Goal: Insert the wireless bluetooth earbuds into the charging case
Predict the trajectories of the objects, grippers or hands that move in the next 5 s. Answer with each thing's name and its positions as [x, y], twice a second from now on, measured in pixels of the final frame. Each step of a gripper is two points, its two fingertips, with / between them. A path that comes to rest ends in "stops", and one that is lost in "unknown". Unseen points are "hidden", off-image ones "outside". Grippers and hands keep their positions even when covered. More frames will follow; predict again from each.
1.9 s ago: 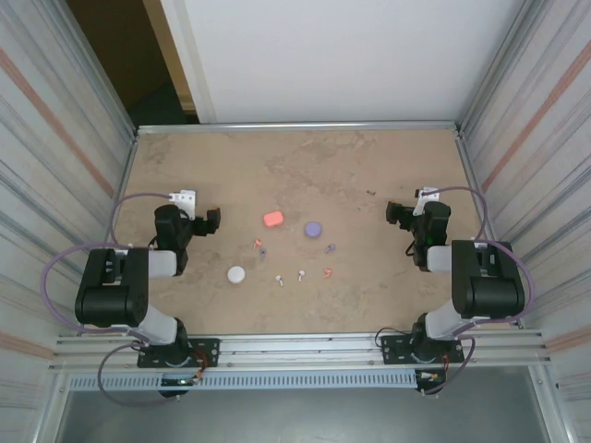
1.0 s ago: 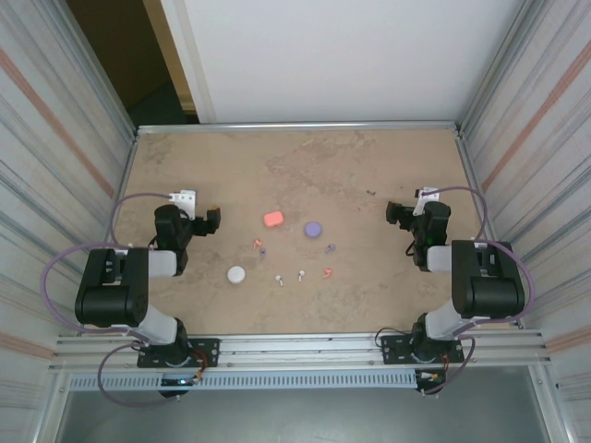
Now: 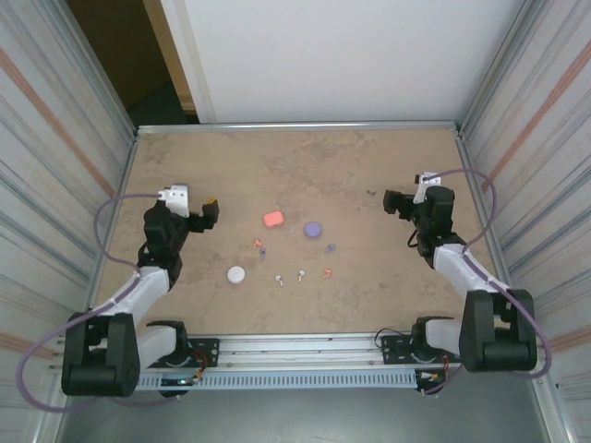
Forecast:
purple charging case: [313, 229] [313, 229] hidden hidden hidden hidden hidden [303, 208] [299, 208] [295, 214] hidden
robot's left gripper: [179, 196]/[212, 199] [205, 211]/[232, 208] [214, 222]/[240, 217] [208, 225]/[234, 220] [206, 226]/[233, 221] [206, 226]/[233, 221] [205, 227]/[232, 222] [210, 214]/[237, 214] [232, 210]/[252, 218] [264, 212]/[278, 221] [283, 212]/[294, 220]
robot's right gripper: [392, 191]/[423, 194] [339, 213]/[370, 207] [312, 235]/[338, 226] [305, 235]/[326, 227] [305, 235]/[324, 228] [305, 235]/[322, 229] [306, 233]/[319, 228] [301, 218]/[312, 207] [297, 216]/[305, 199] [293, 223]/[300, 205] [294, 225]/[301, 207]

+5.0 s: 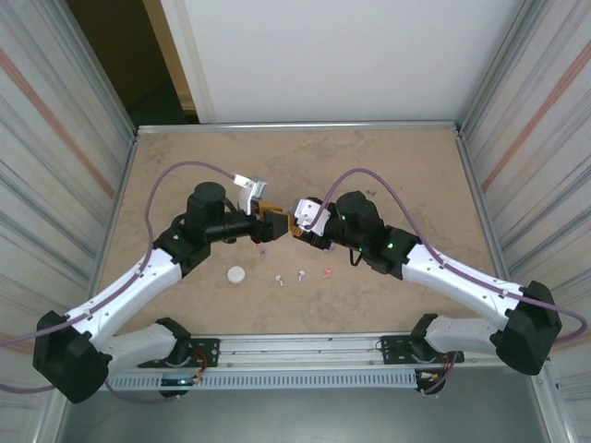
purple charging case: hidden hidden hidden [295, 210] [284, 206] [278, 209] stops
robot's left gripper: [283, 212]/[294, 220] [293, 216]/[300, 221] [295, 215]/[300, 219] [295, 216]/[298, 218] [281, 209]/[284, 213] [275, 211]/[279, 216] stops
robot's right gripper: [294, 225]/[301, 207] [294, 224]/[301, 207] [294, 221]/[302, 204] [295, 223]/[306, 199] [308, 228]/[323, 201] [312, 217]/[322, 196] [294, 214]/[300, 191] [284, 213]/[290, 191] [284, 211]/[290, 188] [284, 204]/[291, 182] [285, 201]/[292, 179]

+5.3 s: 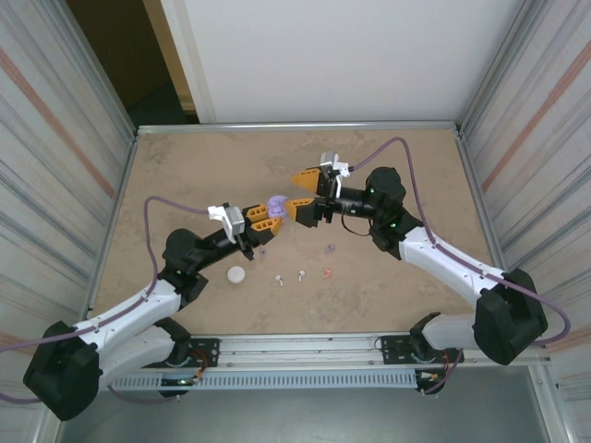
purple charging case: [278, 207] [265, 209] [252, 215] [246, 219] [247, 219] [248, 219] [248, 219] [248, 219] [248, 220] [251, 221] [259, 222]
robot's left gripper: [277, 213]/[280, 219] [269, 213]/[272, 219] [250, 221]/[254, 227] [248, 224]/[252, 230] [248, 225]/[252, 231] [249, 225]/[253, 231] [250, 224]/[254, 230] [250, 225]/[254, 231] [249, 225]/[253, 231] [250, 226]/[254, 232] [257, 228]/[261, 234]
robot's right gripper: [286, 202]/[293, 180] [292, 200]/[303, 182] [289, 214]/[303, 210] [271, 241]/[283, 240] [261, 246]/[272, 245] [259, 249]/[269, 248] [257, 250]/[266, 249] [258, 251]/[266, 249] [259, 250]/[266, 249] [260, 251]/[264, 250] [285, 228]/[288, 227]

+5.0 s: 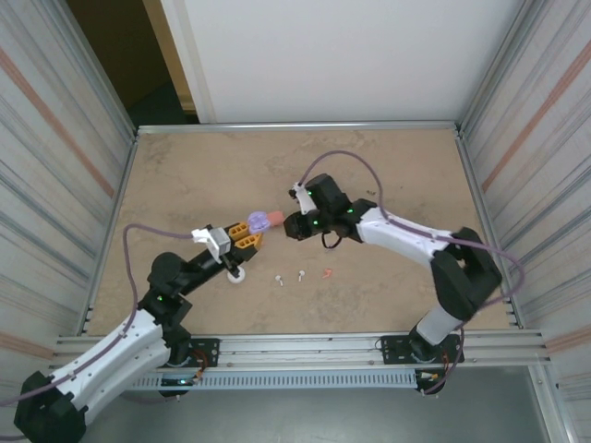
purple charging case: [259, 222] [273, 222] [281, 219] [284, 218] [284, 218] [284, 218] [283, 218] [283, 218] [282, 218] [281, 216] [275, 214]
robot's left gripper: [258, 228]/[261, 234] [273, 228]/[276, 233] [280, 225]/[283, 230] [283, 223]/[285, 229] [283, 223]/[286, 228] [283, 223]/[286, 229] [283, 223]/[285, 229] [283, 223]/[285, 229] [282, 223]/[285, 229] [282, 223]/[284, 228] [275, 219]/[278, 225]
robot's right gripper: [285, 228]/[289, 226] [311, 210]/[314, 207] [304, 212]/[307, 208] [289, 215]/[292, 210] [285, 214]/[288, 210] [285, 211]/[288, 206] [283, 213]/[286, 209] [282, 214]/[285, 209] [282, 216]/[285, 211] [282, 216]/[289, 206] [307, 202]/[321, 192]

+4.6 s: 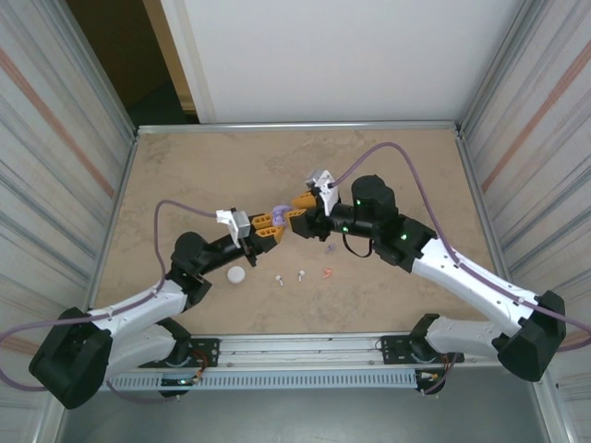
purple charging case: [281, 216] [273, 213] [270, 212] [270, 211] [273, 209] [273, 208] [269, 208] stops
purple earbud: [281, 219] [274, 216] [271, 215] [271, 213] [274, 212] [274, 211] [270, 211] stops
robot's left gripper: [281, 222]/[283, 227] [273, 219]/[276, 224] [267, 217]/[271, 223] [267, 217]/[271, 223] [272, 214]/[275, 220] [273, 214]/[276, 219] [267, 213]/[271, 219] stops
robot's right gripper: [286, 214]/[294, 203] [313, 200]/[331, 191] [328, 208]/[355, 204] [332, 222]/[361, 221] [334, 228]/[361, 230] [329, 241]/[352, 243] [325, 241]/[344, 243] [322, 241]/[338, 242] [323, 246]/[338, 246] [324, 249]/[338, 247] [327, 250]/[340, 248]

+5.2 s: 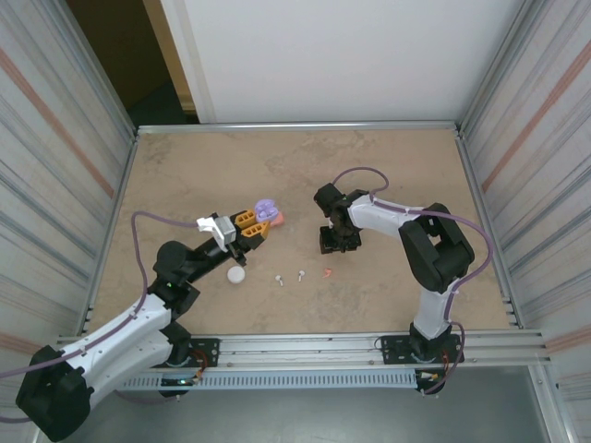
purple charging case: [266, 210] [266, 210] [265, 210] [265, 211] [265, 211] [265, 211] [267, 210] [275, 204] [282, 198] [286, 194] [286, 194]
purple earbud: [267, 213] [267, 213] [266, 213] [266, 214] [266, 214] [266, 214] [268, 213] [276, 207] [284, 201] [288, 197] [288, 197]
robot's left gripper: [265, 216]/[268, 222] [265, 216]/[268, 222] [264, 217]/[268, 222] [264, 217]/[268, 222] [264, 217]/[268, 223] [264, 217]/[267, 223] [267, 217]/[271, 222] [275, 211]/[278, 216] [283, 201]/[287, 206] stops
robot's right gripper: [328, 250]/[341, 249] [328, 249]/[341, 247] [325, 245]/[337, 244] [324, 246]/[335, 245] [325, 245]/[333, 244] [326, 245]/[331, 244] [323, 233]/[329, 233] [320, 202]/[325, 202] [312, 188]/[317, 187] [300, 181]/[305, 179] [293, 182]/[298, 181]

